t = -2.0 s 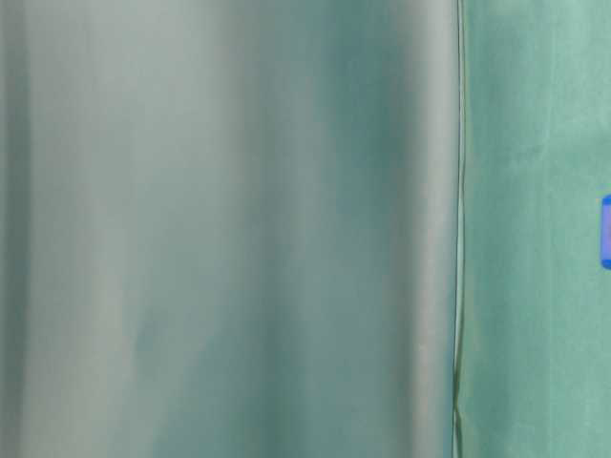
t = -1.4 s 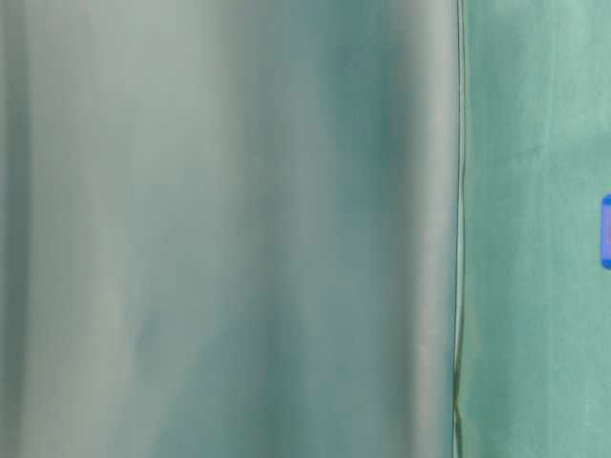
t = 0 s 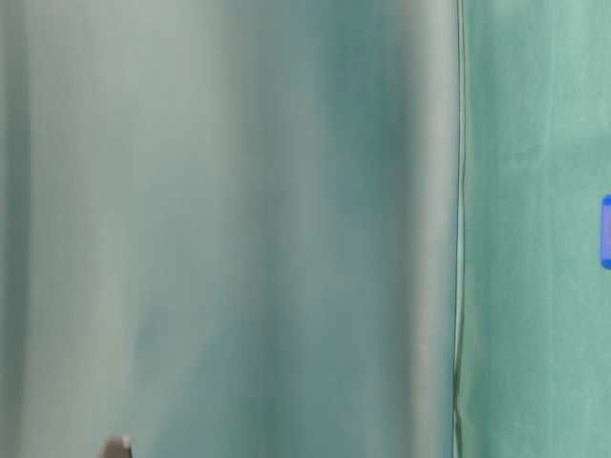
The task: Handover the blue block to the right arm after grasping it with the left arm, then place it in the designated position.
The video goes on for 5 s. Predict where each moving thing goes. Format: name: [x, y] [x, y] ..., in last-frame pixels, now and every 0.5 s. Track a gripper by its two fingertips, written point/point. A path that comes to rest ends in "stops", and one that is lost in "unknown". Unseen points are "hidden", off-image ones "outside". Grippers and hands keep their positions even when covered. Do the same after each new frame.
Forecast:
left gripper: [112, 441]/[125, 439] [99, 269]/[130, 261] [140, 235]/[165, 232] [233, 252]/[238, 248] [243, 258]/[248, 250] [251, 258]/[256, 249] [293, 257]/[292, 249] [336, 256]/[329, 248] [520, 244]/[475, 241] [604, 242]/[576, 236] [609, 248]/[609, 238]

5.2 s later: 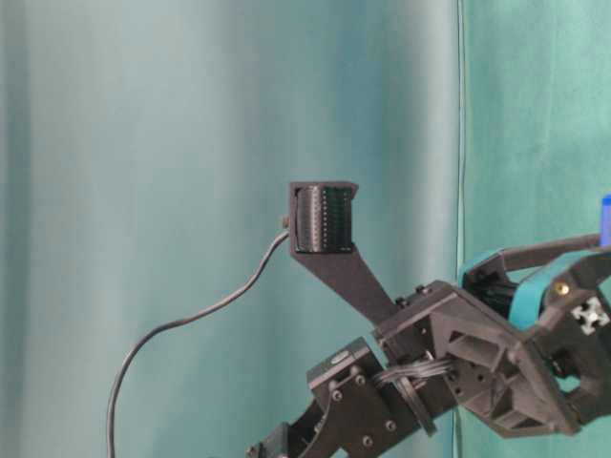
blue block: [609, 232] [609, 239] [606, 245] [405, 254] [203, 263] [166, 265] [165, 265] [164, 264] [132, 277] [93, 293] [69, 302]
left gripper: [609, 251]/[609, 240] [609, 252]/[609, 247] [609, 254]/[609, 253] [413, 261]/[413, 267] [217, 268]/[215, 281] [182, 270]/[180, 285] [181, 270]/[179, 285] [180, 269]/[178, 285] [143, 281]/[153, 290] [97, 296]/[122, 297] [70, 304]/[103, 302]

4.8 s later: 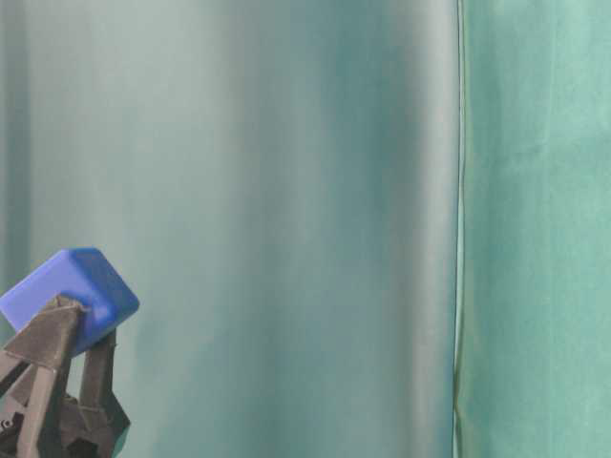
right gripper: outside outside outside outside outside outside outside outside [138, 149]/[21, 182] [142, 235]/[25, 268] [134, 316]/[19, 345]

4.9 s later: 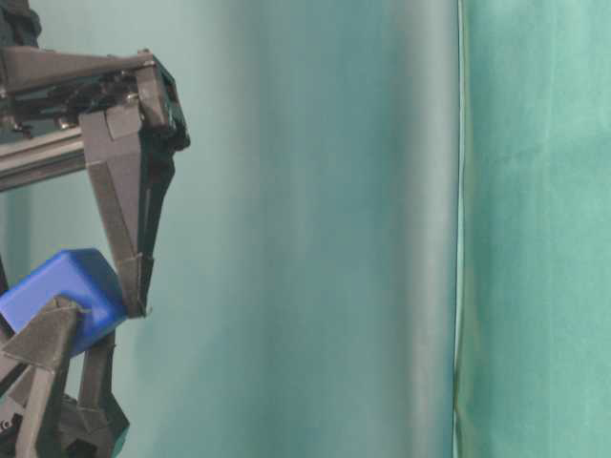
blue block: [67, 303] [59, 304] [58, 304] [56, 304] [59, 297] [59, 217] [60, 180] [63, 176] [66, 176] [69, 176] [75, 176]
left gripper: [69, 304]/[102, 302] [62, 306]/[96, 303] [62, 306]/[98, 303] [74, 312]/[118, 296] [77, 322]/[124, 302] [65, 388]/[117, 359] [72, 403]/[123, 372] stops
right gripper: [136, 315]/[19, 345] [128, 320]/[17, 345] [128, 321]/[18, 346] [122, 322]/[15, 348] [125, 314]/[18, 343] [127, 235]/[19, 263] [128, 200]/[21, 227] [114, 197]/[36, 210] [96, 198]/[56, 194] [78, 199]/[75, 179] [85, 199]/[80, 179]

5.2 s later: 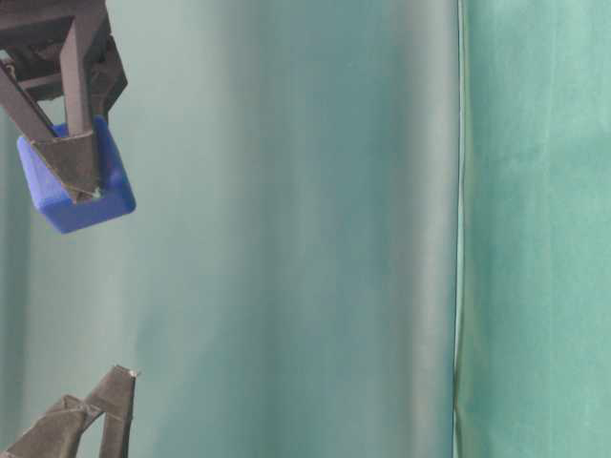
blue block: [76, 176] [77, 175] [77, 175] [81, 174] [124, 155] [174, 131] [246, 141] [410, 182] [537, 228] [600, 262] [608, 270]
right gripper: [87, 198]/[81, 178] [88, 198]/[82, 178] [88, 198]/[82, 178] [92, 198]/[86, 178] [143, 178]/[125, 161] [200, 150]/[171, 140] [282, 157]/[239, 150] [455, 195]/[398, 192] [584, 241]/[526, 236] [609, 276]/[603, 267] [609, 283]/[609, 273]

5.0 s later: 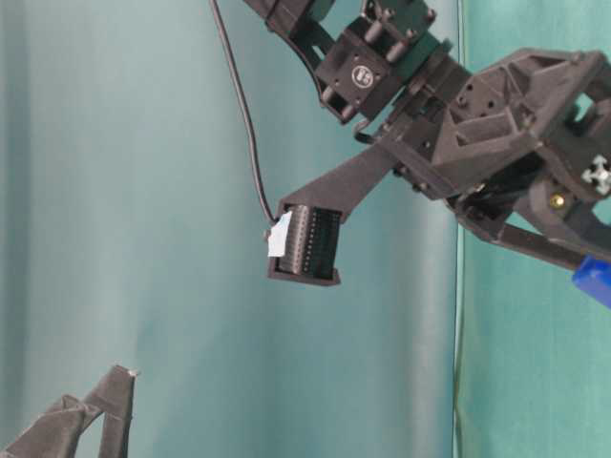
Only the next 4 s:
right gripper: [609, 283]/[609, 274] [609, 289]/[609, 281] [609, 296]/[609, 289] [609, 299]/[604, 291] [483, 273]/[472, 265] [283, 233]/[275, 226] [126, 170]/[143, 168] [106, 141]/[124, 147] [76, 102]/[103, 123]

